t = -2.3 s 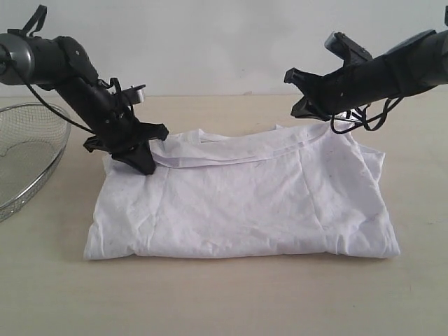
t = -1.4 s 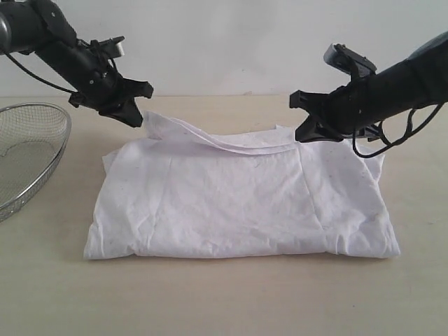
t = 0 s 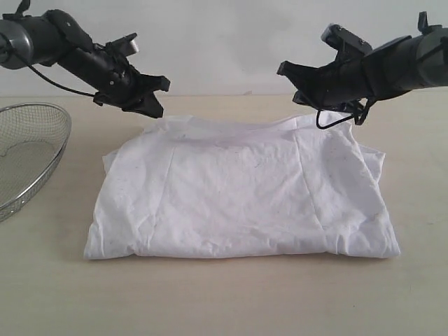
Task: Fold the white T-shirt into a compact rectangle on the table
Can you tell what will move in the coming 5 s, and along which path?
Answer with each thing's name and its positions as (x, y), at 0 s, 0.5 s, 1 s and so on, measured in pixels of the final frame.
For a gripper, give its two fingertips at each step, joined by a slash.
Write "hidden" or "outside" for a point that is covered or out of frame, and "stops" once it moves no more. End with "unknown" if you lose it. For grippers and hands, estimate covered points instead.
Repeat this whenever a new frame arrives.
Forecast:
robot's left gripper: (160, 114)/(162, 114) (153, 129)/(155, 129) (163, 131)/(165, 131) (157, 135)/(159, 135) (142, 155)/(144, 154) (160, 127)/(162, 126) (157, 192)/(159, 192) (148, 225)/(151, 225) stops
robot's right gripper: (296, 99)/(296, 99) (311, 127)/(312, 127) (291, 127)/(292, 127) (288, 96)/(288, 96) (309, 114)/(309, 114) (365, 156)/(379, 164) (359, 208)/(388, 222) (371, 205)/(400, 220) (360, 208)/(387, 224) (353, 198)/(377, 216) (341, 200)/(356, 214)

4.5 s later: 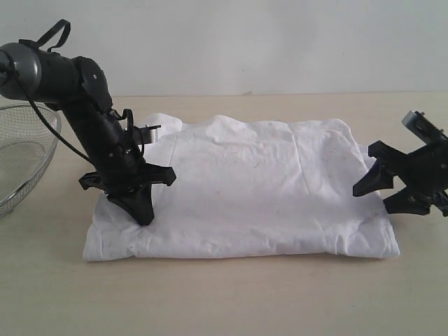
white T-shirt: (240, 190) (238, 190) (235, 190) (224, 186) (196, 189) (173, 194) (165, 195) (161, 196) stops
robot's left gripper: (146, 226)/(149, 226) (146, 226)/(149, 226) (146, 226)/(149, 226) (148, 226)/(150, 226) (150, 212)/(153, 212) (74, 144)/(77, 145) (44, 118)/(47, 119) (44, 132)/(47, 133) (52, 138)/(55, 139) (64, 140)/(67, 140) (113, 139)/(115, 139)
robot's right gripper: (353, 198)/(377, 216) (341, 200)/(356, 214) (339, 200)/(340, 201) (325, 157)/(325, 158) (266, 142)/(266, 142) (175, 123)/(176, 124) (118, 145)/(118, 145) (98, 174)/(120, 184) (80, 169)/(101, 180) (94, 156)/(94, 156) (187, 148)/(188, 148)

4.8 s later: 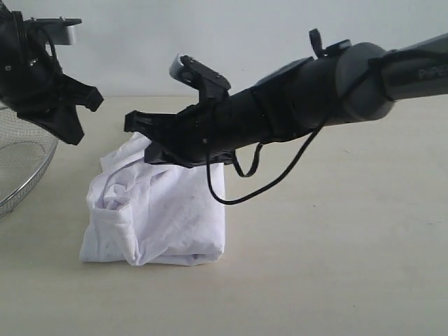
white T-shirt: (160, 196) (160, 196) (160, 196) (154, 194) (151, 193) (151, 193) (151, 193) (151, 193) (150, 193) (169, 193) (234, 182)
robot's left gripper: (76, 141)/(79, 141) (158, 173)/(160, 173) (171, 181)/(173, 182) (101, 125)/(103, 126) (108, 142)/(110, 143) (118, 160)/(120, 161) (123, 171)/(126, 171) (119, 184)/(121, 185) (116, 188)/(118, 189) (115, 189)/(117, 190) (151, 128)/(153, 128)
robot's right gripper: (141, 156)/(142, 156) (272, 140)/(272, 140) (280, 161)/(280, 161) (277, 163)/(277, 163) (260, 163)/(260, 163) (230, 135)/(232, 136) (214, 157)/(234, 175) (203, 171)/(225, 187) (178, 178)/(201, 195) (188, 189)/(189, 190) (268, 164)/(268, 165)

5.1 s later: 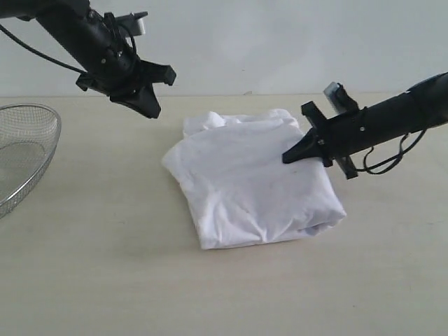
white T-shirt: (253, 178) (328, 150) (330, 151) (341, 147) (348, 144) stops
robot's left gripper: (155, 114)/(158, 114) (160, 108)/(162, 108) (160, 113)/(163, 113) (160, 115)/(162, 114) (160, 115)/(162, 114) (132, 119)/(134, 119) (125, 120)/(127, 120) (125, 120)/(127, 119) (108, 100)/(110, 99) (83, 74)/(86, 72) (39, 72)/(41, 70)
robot's right gripper: (285, 160)/(286, 161) (353, 128)/(353, 128) (357, 143)/(357, 143) (376, 142)/(376, 142) (376, 142)/(379, 145) (383, 137)/(407, 158) (376, 130)/(376, 130) (382, 176)/(383, 176) (403, 110)/(403, 110) (416, 105)/(416, 105) (416, 131)/(416, 131)

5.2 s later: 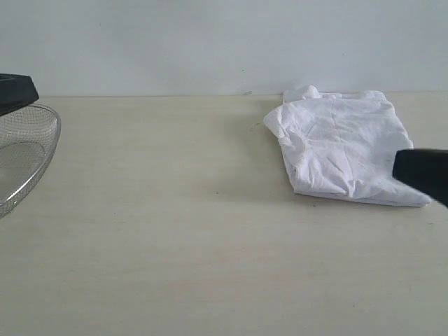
robot's left gripper: (33, 89)/(35, 88) (64, 184)/(65, 183) (68, 193)/(69, 192) outside outside outside outside stops
robot's right gripper: (394, 162)/(394, 162) (366, 210)/(366, 209) (366, 210)/(366, 209) (366, 210)/(366, 209) (366, 211)/(366, 211) (366, 211)/(366, 211) (366, 210)/(366, 210) (382, 184)/(382, 184) outside outside outside

